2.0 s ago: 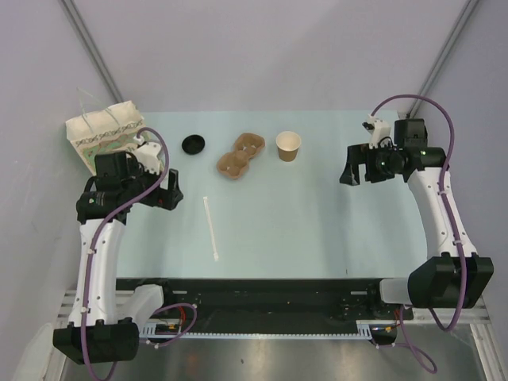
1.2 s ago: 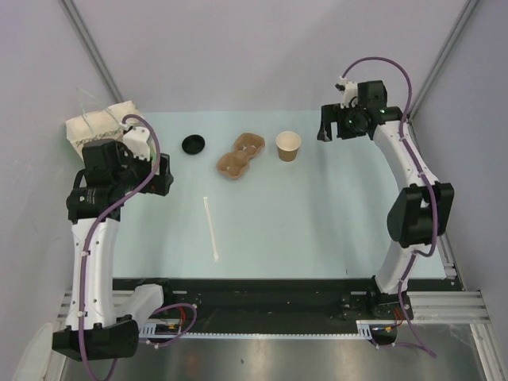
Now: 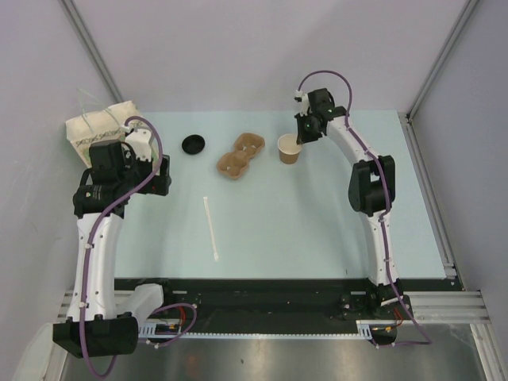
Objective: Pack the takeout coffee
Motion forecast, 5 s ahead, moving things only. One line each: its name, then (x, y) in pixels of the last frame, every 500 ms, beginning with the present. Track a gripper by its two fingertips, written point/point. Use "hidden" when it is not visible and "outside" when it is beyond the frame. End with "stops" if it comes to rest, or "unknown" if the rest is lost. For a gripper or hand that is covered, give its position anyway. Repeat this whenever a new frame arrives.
brown paper cup: (290, 148) (283, 163) (270, 210) (269, 213) (267, 218) stops
black cup lid: (193, 144) (193, 144) (193, 144) (193, 144) (193, 144) (193, 144) (193, 144) (193, 144) (192, 143) (201, 104) (228, 128)
robot's left gripper: (140, 174)/(170, 180) (144, 175)/(174, 181) (154, 168)/(182, 175) (168, 160)/(194, 169) (177, 144)/(200, 153) (191, 144)/(210, 152) (197, 144)/(212, 152) (201, 151)/(207, 155) (202, 152)/(202, 152) (207, 101)/(207, 101) (230, 150)/(230, 150)
robot's right gripper: (298, 143)/(298, 143) (291, 155)/(291, 155) (276, 199)/(276, 199) (274, 202)/(274, 202) (272, 205)/(274, 203) (277, 192)/(291, 180) (301, 162)/(322, 149) (313, 158)/(336, 146) (321, 148)/(345, 135) (321, 131)/(345, 114) (321, 133)/(340, 107)

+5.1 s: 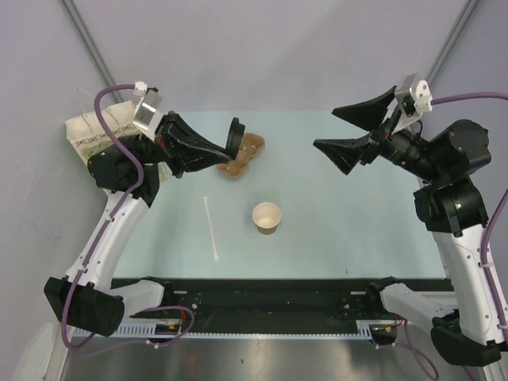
black cup lid: (235, 138) (240, 154) (246, 169) (250, 178) (250, 181) (255, 180) (264, 179) (269, 196) (269, 201) (266, 212) (266, 212)
robot's left gripper: (230, 155)/(230, 155) (231, 169)/(231, 169) (236, 186)/(236, 186) (242, 195)/(242, 195) (244, 198)/(244, 198) (249, 169)/(235, 196) (180, 105)/(196, 114) (176, 165)/(194, 157) (198, 196)/(208, 191) (212, 200)/(218, 198) (216, 202)/(222, 200)
robot's right gripper: (315, 139)/(333, 110) (280, 170)/(289, 139) (260, 172)/(265, 155) (259, 172)/(262, 159) (258, 176)/(259, 172) (264, 170)/(264, 170) (275, 166)/(275, 166) (274, 183)/(274, 183) (276, 190)/(276, 190) (270, 202)/(270, 202) (271, 200)/(271, 200)

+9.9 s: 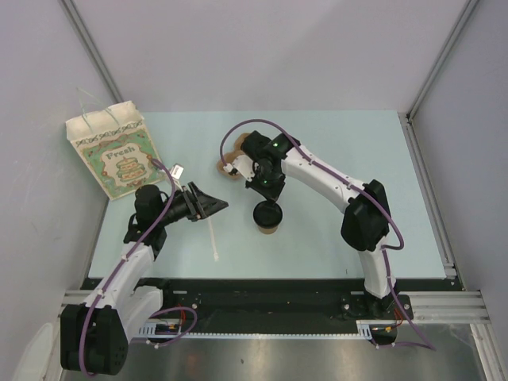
robot's left gripper: (220, 205)/(227, 203) (220, 206)/(228, 204) (221, 206)/(229, 205) (228, 204)/(235, 205) (260, 213)/(260, 213) (268, 214)/(268, 214) (270, 217)/(270, 217) (269, 219)/(269, 219) (269, 218)/(269, 218) (268, 214)/(268, 214) (272, 220)/(272, 220)
robot's right gripper: (272, 203)/(272, 203) (272, 202)/(272, 202) (270, 204)/(274, 196) (268, 196)/(273, 187) (278, 205)/(278, 205) (269, 212)/(269, 212) (270, 215)/(270, 215) (270, 215)/(270, 215) (269, 214)/(269, 214) (263, 214)/(263, 214) (261, 210)/(261, 210)

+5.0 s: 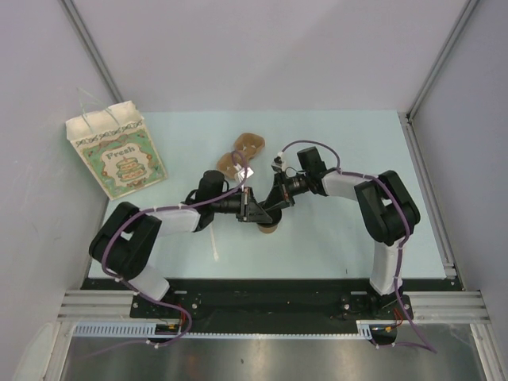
brown paper cup: (268, 218) (267, 217) (267, 217) (267, 217) (267, 217) (267, 217) (266, 215) (265, 184) (265, 168) stops
black cup lid: (268, 214) (267, 213) (266, 212) (266, 212) (266, 212) (266, 212) (266, 211) (264, 179) (265, 163) stops
robot's left gripper: (272, 220)/(272, 220) (274, 224)/(274, 224) (269, 201)/(273, 207) (242, 180)/(259, 196) (258, 197)/(271, 219) (261, 198)/(273, 221) (262, 199)/(273, 219) (261, 187)/(272, 204) (262, 155)/(274, 169) (260, 151)/(276, 169) (231, 129)/(245, 138)
robot's right gripper: (261, 210)/(261, 210) (261, 210)/(261, 210) (258, 197)/(258, 198) (283, 181)/(294, 178) (300, 191)/(318, 186) (303, 189)/(320, 185) (303, 189)/(320, 185) (306, 187)/(322, 185) stops

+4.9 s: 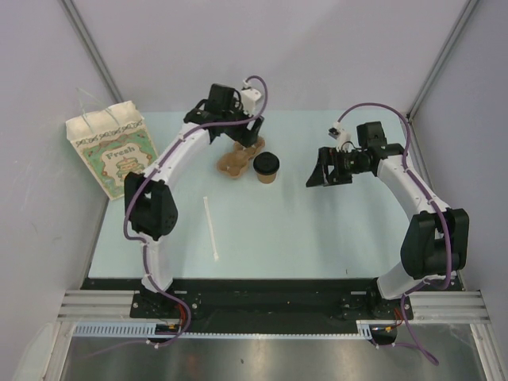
cardboard cup carrier: (240, 156) (240, 156) (241, 156) (231, 175) (227, 180) stops
green printed paper bag: (116, 150) (116, 150) (116, 150) (116, 150) (116, 150) (116, 150) (116, 150) (120, 152) (152, 156) (254, 153) (302, 170)
robot's left gripper: (241, 129)/(257, 141) (220, 151)/(229, 157) (224, 160)/(227, 162) (216, 181)/(216, 181) (202, 187)/(220, 192) (111, 110)/(142, 121) (111, 114)/(137, 131) (124, 129)/(137, 140) (139, 113)/(139, 113) (244, 117)/(244, 117) (320, 192)/(320, 192)
robot's right gripper: (307, 184)/(323, 184) (308, 184)/(323, 184) (307, 186)/(322, 186) (307, 186)/(322, 186) (308, 185)/(323, 185) (314, 180)/(330, 181) (314, 180)/(329, 181) (318, 178)/(332, 179) (355, 156)/(370, 160) (399, 144)/(415, 149) (403, 149)/(422, 151)

